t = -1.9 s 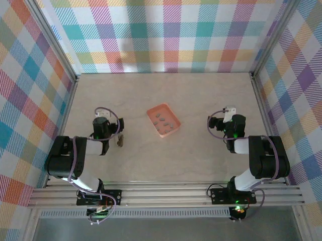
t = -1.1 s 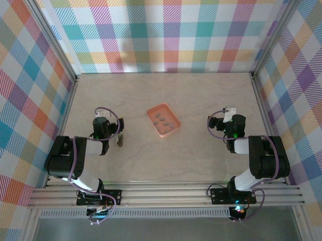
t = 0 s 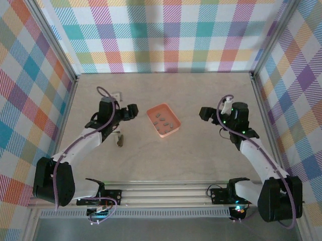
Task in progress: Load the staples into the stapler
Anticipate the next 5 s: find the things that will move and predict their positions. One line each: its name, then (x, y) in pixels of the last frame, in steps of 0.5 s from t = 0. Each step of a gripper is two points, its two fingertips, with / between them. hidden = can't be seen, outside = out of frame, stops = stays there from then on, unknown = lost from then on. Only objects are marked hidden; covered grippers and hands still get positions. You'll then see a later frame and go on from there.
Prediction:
pink tray of staples: (164, 120) (164, 120) (171, 117) stops
olive mini stapler: (120, 140) (120, 140) (120, 140) (120, 140) (120, 140) (120, 140) (120, 140) (125, 137) (148, 124) (159, 126) (161, 128)
robot's left gripper: (122, 109)/(135, 107) (146, 121)/(158, 118) (159, 113)/(170, 111) (146, 113)/(159, 113) (112, 137)/(126, 136) (112, 141)/(125, 140) (115, 143)/(125, 142) (118, 140)/(122, 140) (146, 122)/(149, 125) (157, 124)/(159, 128) (159, 127)/(160, 131)
robot's right gripper: (201, 109)/(215, 112) (193, 122)/(204, 127) (194, 122)/(205, 128) (190, 122)/(202, 126) (182, 125)/(194, 128) (181, 125)/(194, 127) (181, 124)/(194, 126) (181, 124)/(194, 126) (179, 121)/(192, 122) (167, 126)/(176, 125) (161, 129)/(166, 129)

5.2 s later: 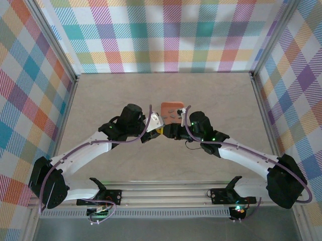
olive mini stapler: (162, 129) (162, 129) (165, 128) (169, 140) (167, 142) (167, 144) (165, 143) (164, 142) (163, 141) stops
robot's left gripper: (159, 127)/(161, 131) (159, 127)/(161, 132) (156, 129)/(160, 140) (158, 134)/(160, 145) (163, 139)/(164, 149) (166, 141)/(165, 147) (164, 141)/(164, 143) (161, 138)/(161, 140) (161, 138)/(161, 141) (161, 138)/(161, 140) (162, 135)/(162, 138)
robot's right gripper: (161, 129)/(166, 129) (162, 128)/(165, 128) (167, 130)/(169, 128) (171, 142)/(172, 139) (169, 147)/(169, 143) (168, 147)/(168, 144) (168, 148)/(169, 138) (166, 141)/(172, 138) (164, 140)/(170, 139) (170, 146)/(176, 147) (170, 139)/(176, 137)

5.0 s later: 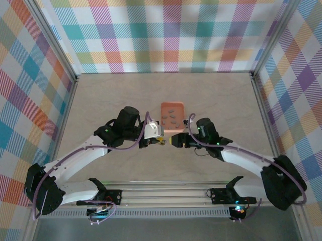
olive mini stapler: (160, 141) (162, 142) (164, 144) (167, 141) (179, 134) (196, 130) (194, 128) stops
robot's left gripper: (162, 135)/(162, 138) (164, 137)/(164, 139) (166, 139)/(166, 141) (166, 137)/(166, 141) (150, 122)/(162, 133) (134, 125)/(151, 128) (128, 127)/(146, 128) (127, 127)/(145, 126) (126, 129)/(143, 127) (113, 136)/(127, 126) (112, 138)/(123, 127)
robot's right gripper: (170, 140)/(176, 139) (171, 147)/(175, 137) (164, 149)/(166, 138) (161, 145)/(161, 142) (179, 132)/(182, 131) (194, 126)/(197, 126) (192, 126)/(195, 126) (192, 126)/(195, 127) (189, 125)/(197, 125) (186, 124)/(196, 124) (184, 125)/(194, 126)

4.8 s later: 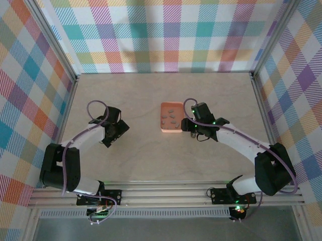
pink and white mini stapler: hidden hidden hidden hidden hidden (147, 123) (150, 127) (151, 127) (151, 127) (155, 127) (165, 136)
robot's left gripper: (111, 141)/(124, 129) (113, 136)/(124, 126) (114, 133)/(122, 127) (114, 132)/(119, 129) (128, 118)/(133, 117) (147, 124)/(150, 128) (149, 127)/(152, 131) (150, 128)/(153, 132) (150, 128)/(153, 133) (148, 125)/(155, 135) (153, 128)/(156, 140)
robot's right gripper: (184, 124)/(194, 125) (185, 127)/(195, 127) (185, 126)/(195, 126) (185, 125)/(195, 126) (180, 122)/(189, 122) (166, 125)/(173, 124) (157, 126)/(164, 126) (151, 125)/(156, 125) (151, 125)/(154, 125) (154, 125)/(156, 124) (165, 137)/(166, 134)

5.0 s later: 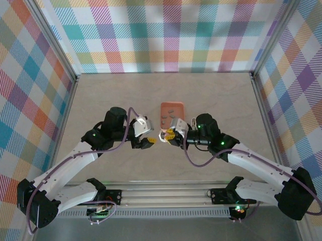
pink and white mini stapler: (165, 136) (164, 145) (163, 146) (161, 144) (159, 143) (158, 143) (160, 141) (164, 137) (165, 126) (167, 122) (168, 122)
robot's left gripper: (153, 128)/(156, 140) (158, 137)/(158, 148) (160, 141)/(159, 149) (159, 143)/(159, 146) (157, 139)/(157, 143) (156, 139)/(156, 142) (156, 138)/(156, 142) (158, 134)/(159, 138) (156, 127)/(158, 130) (158, 124)/(160, 127) (160, 125)/(162, 128)
robot's right gripper: (165, 137)/(166, 134) (165, 146)/(165, 143) (163, 147)/(163, 144) (163, 147)/(163, 142) (162, 143)/(168, 135) (160, 142)/(167, 137) (165, 137)/(172, 135) (173, 134)/(179, 135) (177, 124)/(182, 126) (174, 118)/(177, 121) (174, 115)/(174, 116)

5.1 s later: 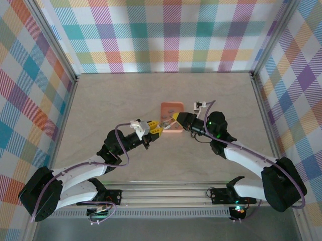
pink and white mini stapler: (168, 123) (181, 125) (195, 127) (202, 127) stops
robot's left gripper: (160, 125)/(162, 128) (154, 120)/(161, 129) (154, 124)/(162, 132) (157, 124)/(165, 131) (159, 122)/(167, 129) (161, 121)/(169, 128) (162, 120)/(170, 127) (163, 120)/(171, 126) (161, 120)/(169, 126) stops
robot's right gripper: (174, 115)/(174, 116) (190, 111)/(192, 110) (200, 121)/(201, 119) (200, 121)/(200, 119) (200, 120)/(200, 119) (200, 120)/(200, 119) (200, 120)/(200, 117) (201, 113)/(204, 107) (200, 120)/(210, 119) (201, 119)/(211, 121) (200, 118)/(207, 119)

